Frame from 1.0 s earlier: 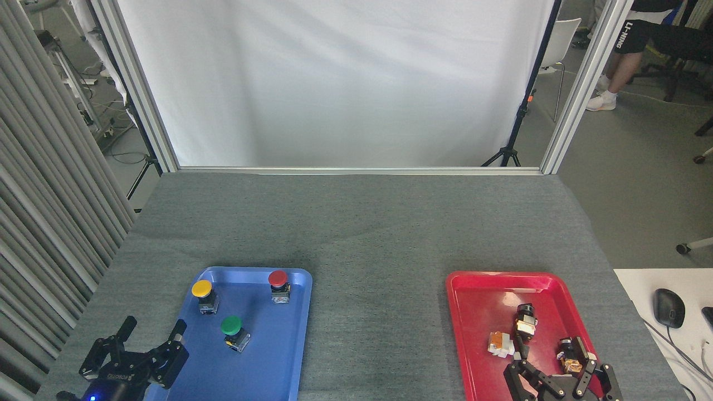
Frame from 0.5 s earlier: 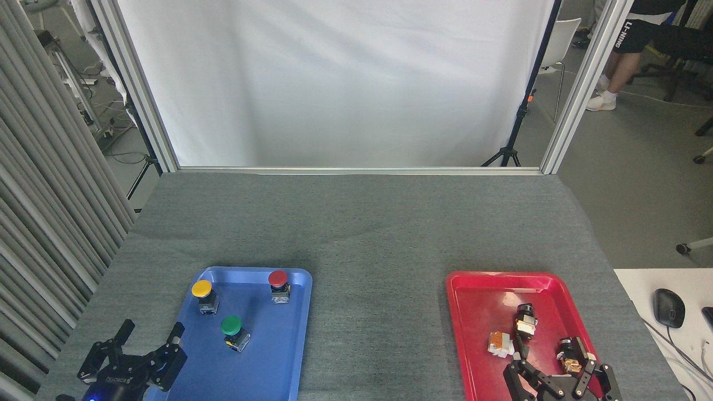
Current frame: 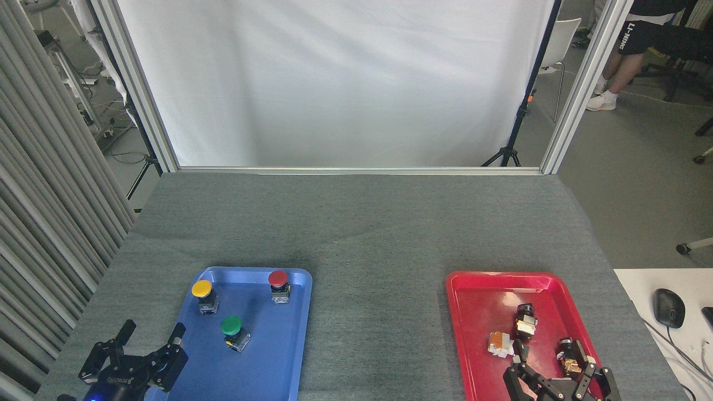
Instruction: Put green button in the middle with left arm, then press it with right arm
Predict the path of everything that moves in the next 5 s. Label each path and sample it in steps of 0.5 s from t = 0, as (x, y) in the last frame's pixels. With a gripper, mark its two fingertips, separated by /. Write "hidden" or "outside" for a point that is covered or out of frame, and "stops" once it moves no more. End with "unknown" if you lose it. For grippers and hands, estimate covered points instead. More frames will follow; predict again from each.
green push button: (235, 333) (235, 333) (235, 333) (235, 333) (235, 333) (235, 333) (235, 333) (235, 333) (236, 333) (248, 320) (333, 297)
robot's left gripper: (132, 318)/(178, 320) (132, 321)/(178, 323) (132, 323)/(178, 325) (140, 324)/(184, 328) (151, 326)/(194, 334) (179, 338)/(218, 351) (200, 331)/(236, 344) (218, 324)/(249, 336) (241, 328)/(243, 329) (253, 312)/(253, 312) (342, 288)/(342, 288)
robot's right gripper: (573, 342)/(518, 342) (574, 341)/(519, 341) (585, 341)/(530, 340) (583, 341)/(528, 339) (583, 340)/(528, 339) (584, 341)/(528, 339) (585, 336)/(530, 333) (586, 335)/(530, 333) (586, 335)/(531, 333) (585, 334)/(530, 332) (579, 331)/(525, 329)

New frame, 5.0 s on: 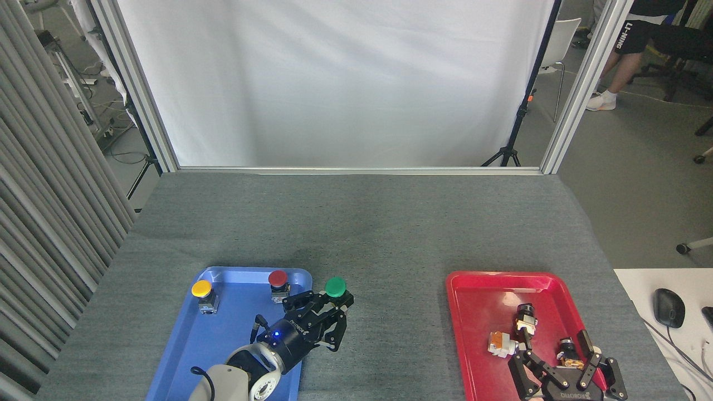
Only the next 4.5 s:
green push button: (336, 296) (380, 321) (388, 331) stops
robot's left gripper: (346, 288)/(346, 288) (386, 315)/(386, 315) (391, 323)/(397, 327) (384, 316)/(416, 343) (302, 302)/(342, 321) (200, 307)/(246, 311) (151, 317)/(201, 315) (145, 318)/(196, 317) (140, 322)/(191, 320) (141, 334)/(191, 331)
robot's right gripper: (579, 331)/(525, 330) (579, 340)/(525, 337) (554, 342)/(505, 340) (520, 339)/(489, 338) (453, 332)/(453, 332) (409, 324)/(409, 324) (396, 327)/(396, 327) (412, 310)/(395, 313) (543, 344)/(493, 344) (558, 342)/(506, 343)

